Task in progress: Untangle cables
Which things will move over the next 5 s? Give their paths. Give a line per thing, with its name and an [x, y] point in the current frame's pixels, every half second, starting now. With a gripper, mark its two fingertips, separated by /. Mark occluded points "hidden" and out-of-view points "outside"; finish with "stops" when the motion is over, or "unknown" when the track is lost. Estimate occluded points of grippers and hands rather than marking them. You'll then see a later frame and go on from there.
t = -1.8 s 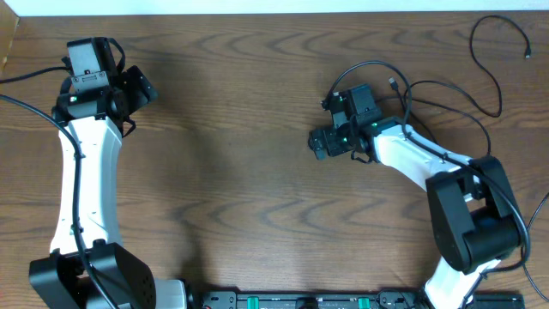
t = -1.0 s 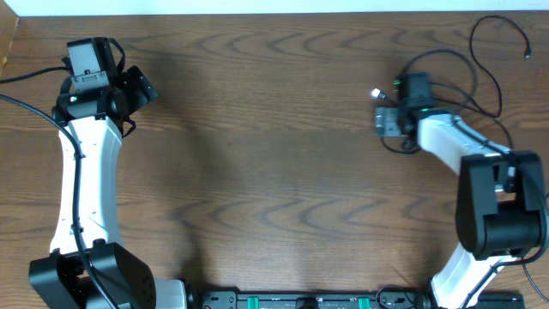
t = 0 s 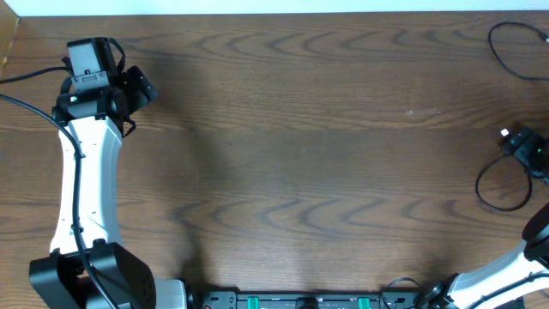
black USB cable: [520, 136] [515, 140] [510, 144] stops
left gripper: [91, 106]/[146, 89] [91, 106]/[146, 89] [91, 106]/[146, 89] [91, 106]/[146, 89] [91, 106]/[146, 89] [91, 106]/[146, 89] [92, 104]/[146, 83] [93, 100]/[146, 74] [105, 118]/[152, 89] [107, 159]/[152, 136] [117, 177]/[159, 156]
right gripper: [505, 142]/[546, 173] [497, 139]/[537, 171] [489, 135]/[528, 168] [483, 135]/[523, 168] [478, 136]/[519, 168] stops

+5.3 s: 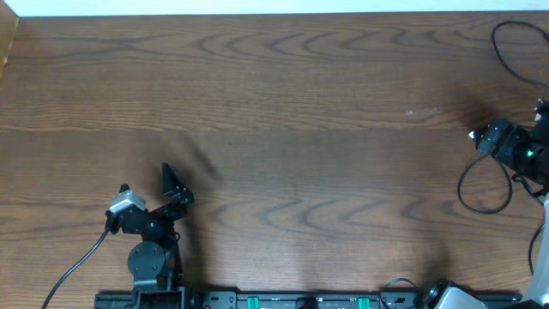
left gripper: [124, 185]/[165, 163] [137, 180]/[183, 167] [141, 178]/[189, 168] [142, 179]/[190, 168] [144, 178]/[193, 169] [154, 175]/[203, 170] stops
right gripper: [475, 136]/[517, 168] [475, 136]/[517, 168] [475, 136]/[517, 168] [475, 136]/[517, 168] [475, 136]/[517, 168] [475, 136]/[517, 168] [475, 136]/[517, 168] [477, 136]/[519, 167] [477, 124]/[523, 150] [452, 136]/[500, 149] [432, 153]/[481, 158]

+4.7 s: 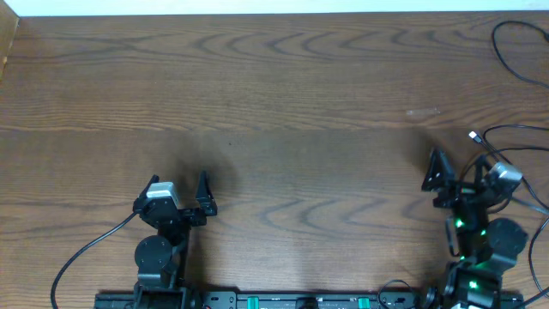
right gripper: [436, 149]/[484, 155] [429, 156]/[479, 160] [422, 163]/[475, 165] [415, 170]/[470, 170] stops

